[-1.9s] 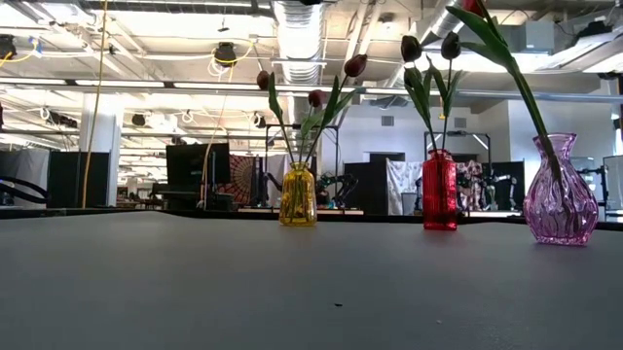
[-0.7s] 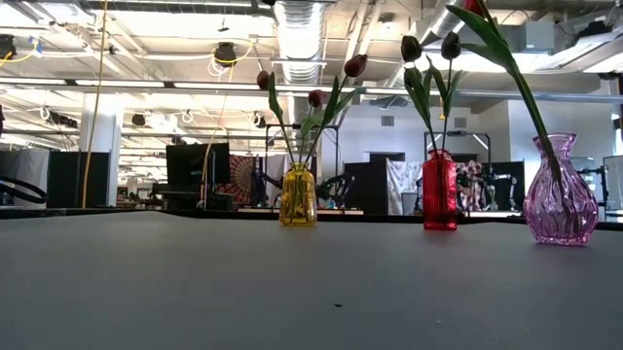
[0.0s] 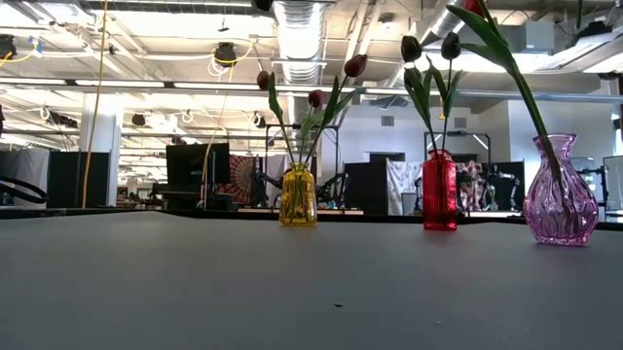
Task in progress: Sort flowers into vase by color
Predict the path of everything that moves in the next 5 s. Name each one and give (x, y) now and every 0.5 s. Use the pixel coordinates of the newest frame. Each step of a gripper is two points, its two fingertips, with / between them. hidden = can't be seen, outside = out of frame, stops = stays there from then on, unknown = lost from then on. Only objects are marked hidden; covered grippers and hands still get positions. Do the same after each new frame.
red tulip: (580, 2) (567, 5) (559, 25) (556, 46) (552, 66) (542, 78) (542, 79) (542, 79) (542, 79) (542, 79) (529, 83)
red tulip: (523, 97) (523, 97) (523, 97) (523, 97) (524, 97) (525, 98) (525, 98) (525, 98) (525, 98) (523, 100) (515, 109)
red tulip: (526, 91) (526, 91) (526, 91) (526, 91) (526, 91) (526, 91) (526, 91) (526, 91) (526, 91) (525, 93) (515, 99)
robot's left gripper: outside outside outside outside outside outside outside outside (212, 25)/(210, 14) (180, 30)/(180, 29) (176, 42)/(176, 42)
robot's right gripper: outside outside outside (538, 22)/(532, 25) (535, 25)/(513, 39) (544, 19)/(511, 42) (563, 8)/(531, 39) (525, 36)/(521, 53) (518, 57)/(518, 57) (517, 56)/(517, 56) (520, 88)/(520, 88)

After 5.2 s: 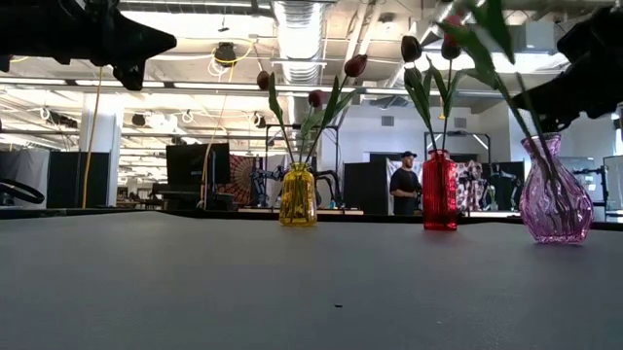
purple glass vase: (554, 193) (489, 211) (471, 214) (464, 214) (464, 214) (464, 214) (464, 214) (464, 214) (467, 214) (446, 213) (443, 193)
red tulip: (520, 86) (401, 200) (360, 218) (343, 220) (343, 220) (343, 220) (343, 220) (343, 220) (343, 220) (332, 219) (335, 201)
red tulip: (509, 114) (405, 205) (375, 217) (363, 217) (363, 217) (363, 217) (363, 217) (363, 217) (363, 217) (355, 217) (366, 201)
red tulip: (509, 103) (402, 204) (366, 218) (351, 219) (351, 219) (351, 219) (351, 219) (351, 219) (351, 219) (342, 218) (348, 201)
robot's left gripper: (176, 43)/(176, 43) (175, 41)/(175, 41) (175, 41)/(175, 41) (175, 45)/(175, 45) (168, 50)/(168, 50) (167, 47)/(167, 47) (163, 40)/(163, 40) (161, 37)/(161, 37) stops
robot's right gripper: (515, 101)/(515, 101) (523, 105)/(523, 106) (517, 61)/(517, 62) (454, 32)/(453, 35) (405, 47)/(407, 60) (392, 129)/(399, 137) (409, 195)/(415, 191) (414, 218)/(422, 208) (425, 235)/(432, 224) (399, 228)/(403, 224) (398, 207)/(406, 203)

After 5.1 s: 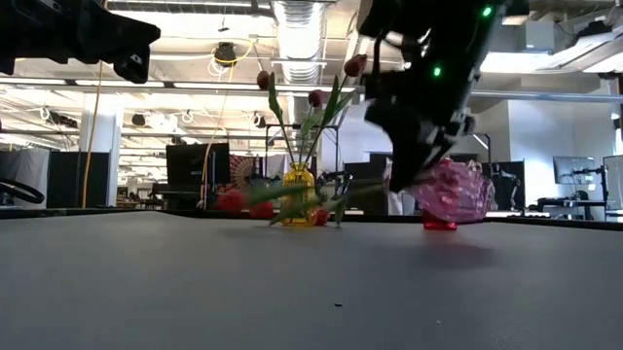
purple glass vase: (444, 189) (462, 151) (513, 93) (498, 88) (482, 82) (471, 60) (465, 12) (467, 1) (470, 0) (474, 2) (480, 8)
red tulip: (337, 196) (358, 134) (401, 49) (412, 37) (422, 26) (434, 15) (447, 2) (456, 0) (463, 0) (468, 0) (470, 0)
red tulip: (369, 197) (389, 136) (421, 54) (427, 45) (433, 35) (441, 22) (452, 4) (460, 0) (467, 0) (472, 0) (474, 0)
red tulip: (350, 196) (370, 134) (408, 52) (416, 41) (425, 30) (436, 18) (449, 3) (457, 0) (464, 0) (469, 0) (470, 0)
robot's left gripper: (159, 33)/(159, 33) (159, 31)/(159, 31) (163, 20)/(163, 20) (164, 19)/(164, 19) (172, 30)/(172, 30) (203, 42)/(203, 42) (262, 22)/(257, 18) (388, 10)/outside outside outside outside
robot's right gripper: (395, 192)/(404, 189) (412, 141)/(423, 140) (452, 72)/(462, 77) (459, 48)/(468, 59) (432, 76)/(444, 82) outside outside outside outside outside outside

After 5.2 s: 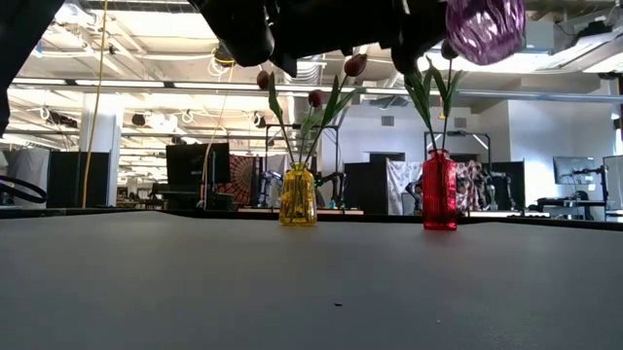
purple glass vase: (483, 11) (472, 79) (420, 136) (341, 176) (316, 186) (308, 190) stops
red tulip: (470, 0) (446, 20) (404, 60) (338, 100) (313, 111) (303, 115) stops
red tulip: (475, 0) (454, 27) (417, 69) (358, 102) (336, 112) (325, 116) (321, 116) stops
red tulip: (471, 0) (447, 21) (403, 59) (334, 95) (308, 106) (298, 109) (294, 110) stops
robot's left gripper: outside (485, 45)/(490, 35) (455, 120)/(458, 115) (356, 146)/(358, 144) (336, 161)/(338, 158) (330, 168)/(333, 164) (326, 175)/(331, 170) (318, 169)/(319, 167) (271, 166)/(264, 168) (209, 97)/(194, 87) (169, 36)/(156, 12)
robot's right gripper: outside outside outside outside outside outside outside outside outside (440, 31)/(456, 42) (402, 35)/(402, 63)

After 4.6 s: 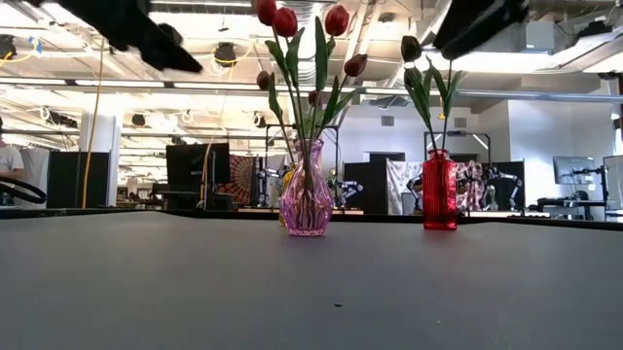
robot's left gripper: (203, 74)/(186, 60) (165, 37)/(154, 13) (161, 56)/(153, 38) (166, 76)/(161, 64) (165, 81)/(165, 80) (163, 79)/(163, 79) (163, 78)/(163, 78) (165, 82)/(165, 82) (148, 133)/(148, 133) stops
robot's right gripper: (435, 47)/(450, 58) (407, 40)/(406, 66) (437, 87)/(436, 105) (460, 125)/(460, 125) (476, 139)/(476, 139) stops

